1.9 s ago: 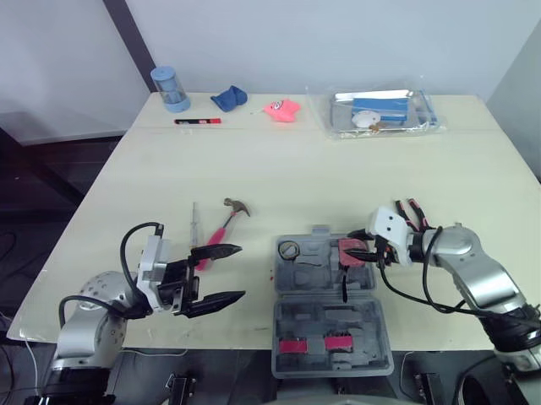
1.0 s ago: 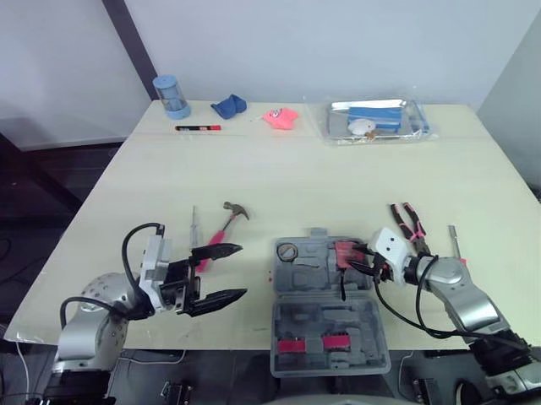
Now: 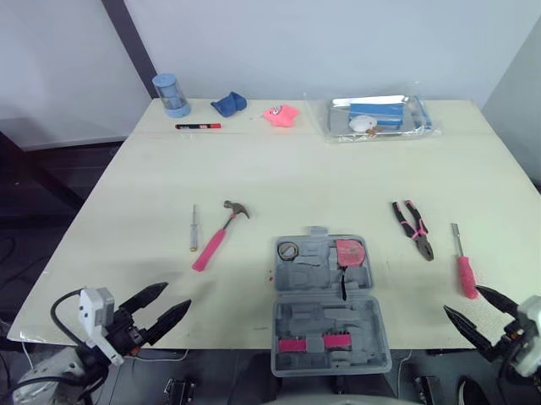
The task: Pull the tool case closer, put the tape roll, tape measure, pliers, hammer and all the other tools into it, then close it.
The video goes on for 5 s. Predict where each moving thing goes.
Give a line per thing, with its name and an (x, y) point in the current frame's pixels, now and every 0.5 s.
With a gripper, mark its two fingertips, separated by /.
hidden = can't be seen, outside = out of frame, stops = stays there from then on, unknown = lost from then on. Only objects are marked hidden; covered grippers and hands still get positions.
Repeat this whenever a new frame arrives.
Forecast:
pink and black pliers: (414, 230) (414, 230) (414, 230) (414, 229) (406, 231) (376, 248) (346, 266) (320, 279) (312, 277) stops
left gripper: (167, 283)/(191, 300) (217, 239)/(237, 265) (241, 228)/(253, 264) (245, 237)/(249, 281) (237, 240)/(242, 284) (227, 239)/(230, 282) (217, 238)/(219, 279) (210, 238)/(211, 279) (217, 244)/(218, 286) (222, 248)/(223, 292) (225, 251)/(227, 294)
right gripper: (475, 286)/(444, 306) (456, 252)/(424, 265) (440, 238)/(411, 246) (428, 237)/(407, 241) (420, 241)/(408, 244) (392, 253)/(384, 259) (364, 265)/(359, 273) (341, 275)/(338, 285) (331, 273)/(330, 283) (325, 268)/(323, 283) (315, 253)/(310, 280)

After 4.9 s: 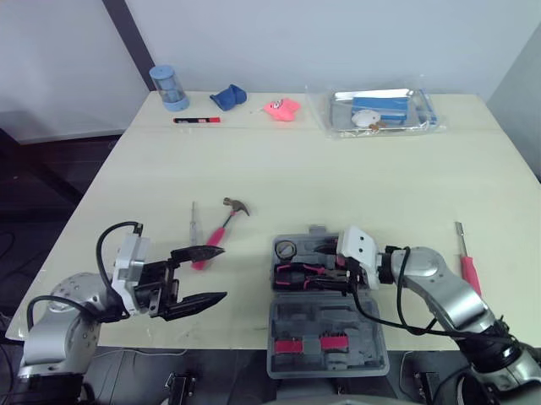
left gripper: (225, 251)/(227, 294) (224, 254)/(227, 297) (225, 256)/(227, 299) (225, 256)/(228, 300) (214, 263)/(222, 300) (195, 272)/(211, 299) (209, 281)/(219, 297) (247, 292)/(247, 295) (262, 301)/(262, 303) (273, 297)/(273, 299) (271, 293)/(271, 295)
right gripper: (314, 249)/(309, 282) (315, 271)/(314, 275) (315, 276)/(314, 279) (314, 280)/(314, 283) (351, 281)/(346, 293) (413, 283)/(400, 309) (428, 291)/(416, 312) (386, 293)/(385, 296) (370, 294)/(370, 296) (363, 295)/(363, 297) (356, 291)/(356, 294)

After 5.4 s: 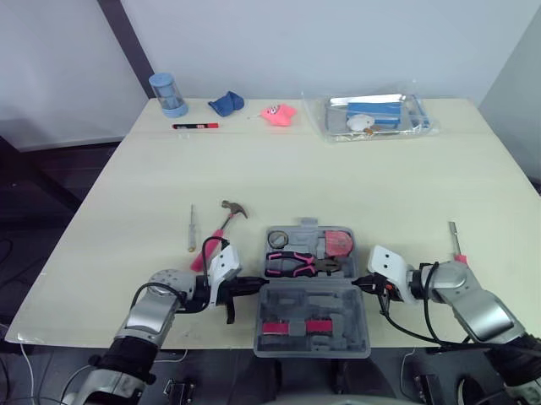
grey tool case: (311, 290) (307, 277) (307, 269) (309, 267) (309, 264) (314, 266) stops
pink and black pliers: (301, 265) (298, 252) (298, 246) (299, 245) (300, 242) (303, 243) stops
pink tape measure: (338, 243) (334, 232) (335, 226) (334, 224) (334, 222) (338, 224) stops
left gripper: (269, 280)/(269, 283) (266, 267)/(266, 270) (267, 260)/(267, 262) (268, 259)/(268, 262) (269, 256)/(269, 259) (272, 257)/(272, 260) (275, 257)/(275, 260) (277, 257)/(277, 260) (258, 255)/(259, 257) (182, 262)/(205, 277) (154, 275)/(177, 289)
right gripper: (352, 282)/(352, 283) (347, 268)/(347, 271) (346, 262)/(346, 264) (346, 260)/(346, 262) (347, 256)/(347, 258) (351, 258)/(351, 261) (353, 259)/(353, 261) (355, 260)/(355, 262) (384, 259)/(384, 262) (452, 271)/(427, 296) (500, 289)/(470, 314)

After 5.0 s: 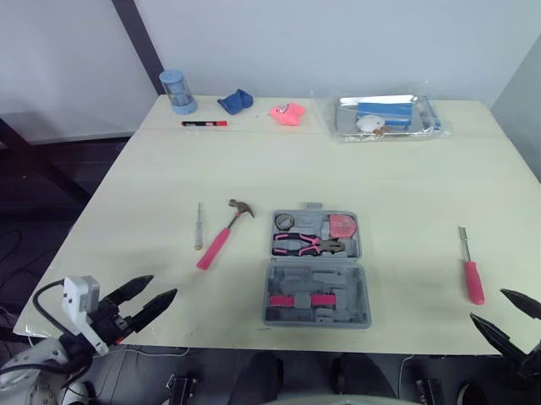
clear tester screwdriver: (195, 229) (195, 229) (195, 229) (196, 228) (199, 226) (199, 224) (218, 207) (271, 241) (293, 255) (305, 261) (308, 266)
left gripper: (154, 275)/(177, 289) (172, 257)/(188, 271) (190, 239)/(200, 253) (204, 225)/(208, 238) (201, 227)/(204, 235) (200, 224)/(204, 231) (221, 205)/(223, 209) (277, 238)/(278, 243) (299, 253)/(299, 258) (309, 261)/(309, 265) (312, 266)/(312, 271)
right gripper: (500, 289)/(470, 314) (453, 257)/(431, 289) (407, 226)/(393, 264) (370, 200)/(362, 244) (371, 200)/(362, 243) (375, 201)/(365, 245) (384, 204)/(375, 252) (421, 227)/(414, 278) (435, 237)/(428, 288) (440, 243)/(434, 293) (441, 246)/(434, 295)

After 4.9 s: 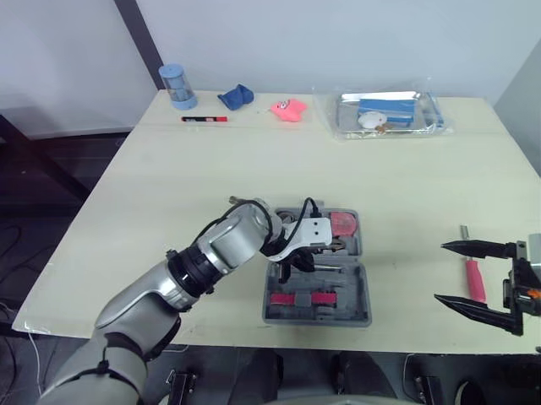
left gripper: (312, 266)/(312, 270) (311, 268)/(311, 273) (310, 267)/(310, 272) (310, 266)/(310, 270) (310, 264)/(310, 268) (310, 264)/(309, 270) (310, 264)/(309, 268) (308, 263)/(308, 267) (304, 264)/(303, 267) (272, 253)/(274, 257) (202, 258)/(215, 265)
right gripper: (441, 246)/(434, 295) (441, 246)/(434, 294) (441, 245)/(434, 294) (440, 244)/(432, 293) (440, 245)/(432, 294) (436, 247)/(429, 295) (434, 246)/(425, 293) (432, 244)/(422, 291) (430, 243)/(421, 290) (418, 241)/(397, 276) (440, 259)/(412, 284)

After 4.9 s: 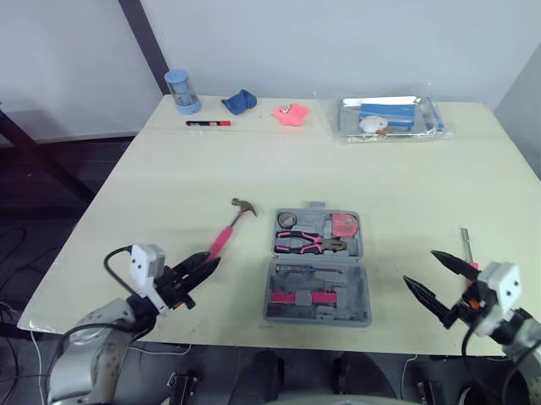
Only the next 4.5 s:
left gripper: (211, 251)/(221, 257) (168, 284)/(194, 297) (172, 277)/(194, 293) (180, 265)/(198, 286) (202, 256)/(214, 284) (245, 244)/(252, 282) (279, 225)/(284, 267) (261, 222)/(266, 250) (243, 219)/(248, 234) (235, 215)/(240, 221)
right gripper: (431, 251)/(403, 276) (476, 292)/(446, 316) (455, 267)/(429, 296) (433, 250)/(412, 285) (429, 245)/(409, 281) (456, 252)/(430, 278) (479, 248)/(446, 264) (445, 229)/(420, 257) (411, 210)/(394, 249) (391, 199)/(379, 245)

